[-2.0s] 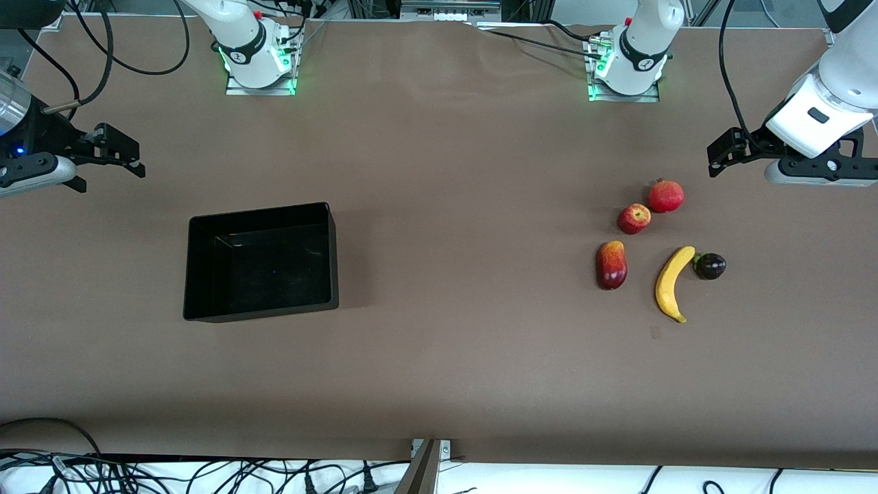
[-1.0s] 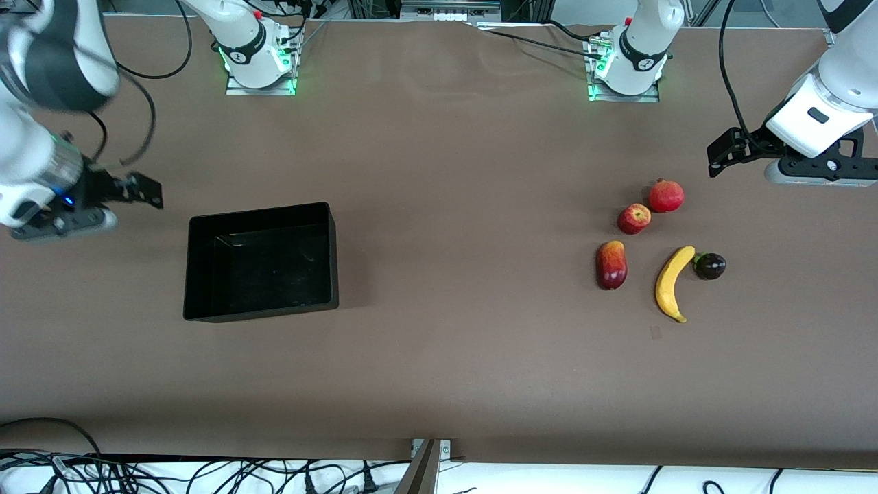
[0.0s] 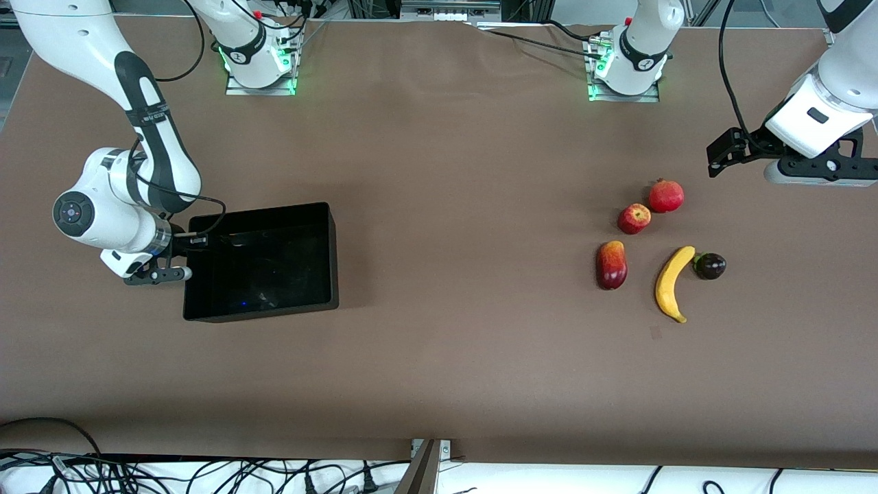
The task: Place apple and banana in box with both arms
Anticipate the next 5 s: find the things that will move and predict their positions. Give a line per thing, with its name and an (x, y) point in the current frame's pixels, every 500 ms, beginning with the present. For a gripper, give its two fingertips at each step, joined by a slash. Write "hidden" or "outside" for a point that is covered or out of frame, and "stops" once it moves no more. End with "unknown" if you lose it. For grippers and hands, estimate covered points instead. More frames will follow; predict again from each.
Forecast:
black plastic box: (261, 262) (262, 263) (298, 259) (414, 256) (506, 242) (511, 241) stops
robot's left gripper: (712, 173)/(767, 175) (712, 173)/(767, 175) (712, 173)/(766, 175) (712, 173)/(766, 175) (711, 173)/(766, 175) (711, 174)/(766, 176) (710, 173)/(764, 175) (709, 173)/(764, 175) (709, 173)/(764, 175) (704, 170)/(759, 173) (654, 175)/(702, 177)
robot's right gripper: (185, 253)/(217, 249) (200, 254)/(206, 253) (222, 260)/(223, 260) (338, 247)/(340, 247) (430, 225)/(431, 225) (439, 225)/(440, 225) (436, 229)/(451, 228) (371, 240)/(414, 238) (279, 199)/(329, 199) (198, 162)/(249, 156) (141, 160)/(193, 154)

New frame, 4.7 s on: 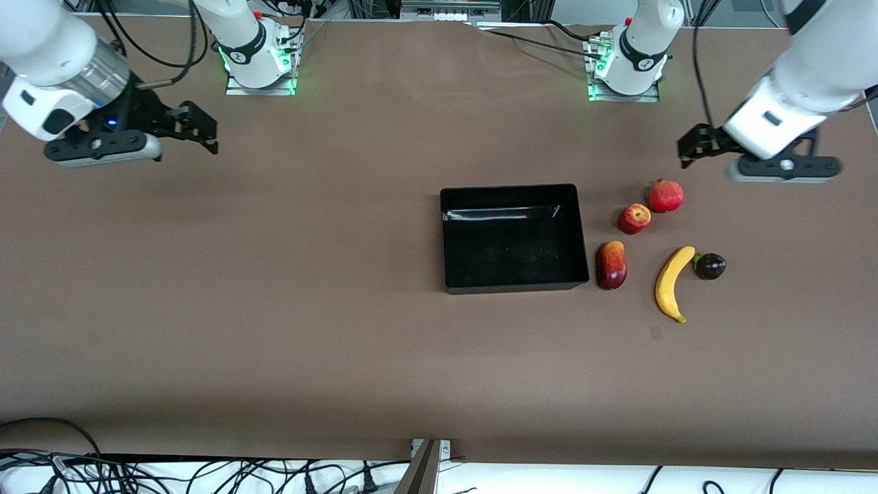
red-yellow apple: (634, 218) (634, 218) (634, 218) (634, 218) hidden hidden hidden hidden (536, 214) stops
robot's left gripper: (684, 165)/(737, 165) (638, 199)/(682, 204) (622, 209)/(660, 216) (621, 219)/(656, 227) (621, 220)/(646, 227) (612, 212)/(641, 218) (541, 215)/(568, 214) (524, 217)/(550, 216) (522, 224)/(558, 220) (607, 234)/(650, 237) (646, 259)/(683, 275)
robot's right gripper: (162, 157)/(214, 150) (128, 164)/(181, 159) (129, 170)/(182, 164) (113, 171)/(167, 166) (103, 180)/(156, 177) stops

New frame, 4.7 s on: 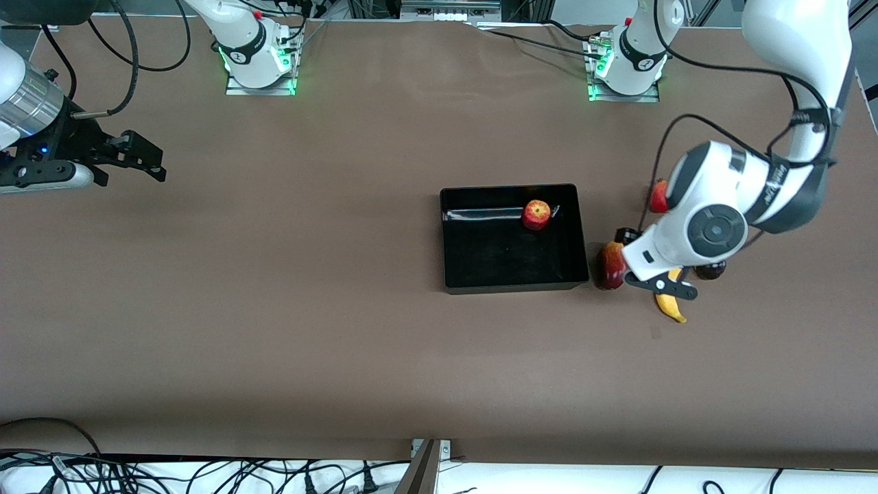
yellow banana: (672, 283) (672, 282) (671, 282) (662, 275) (637, 257) (603, 240) (525, 232) (497, 236) (490, 240) stops
robot's left gripper: (627, 241)/(669, 250) (647, 259)/(682, 277) (653, 262)/(685, 278) (659, 268)/(671, 274) (656, 248)/(669, 255) (588, 230)/(602, 234) (500, 226)/(513, 227) (478, 231)/(490, 231) (513, 245)/(552, 243) (616, 221)/(665, 226) (706, 181)/(762, 187)

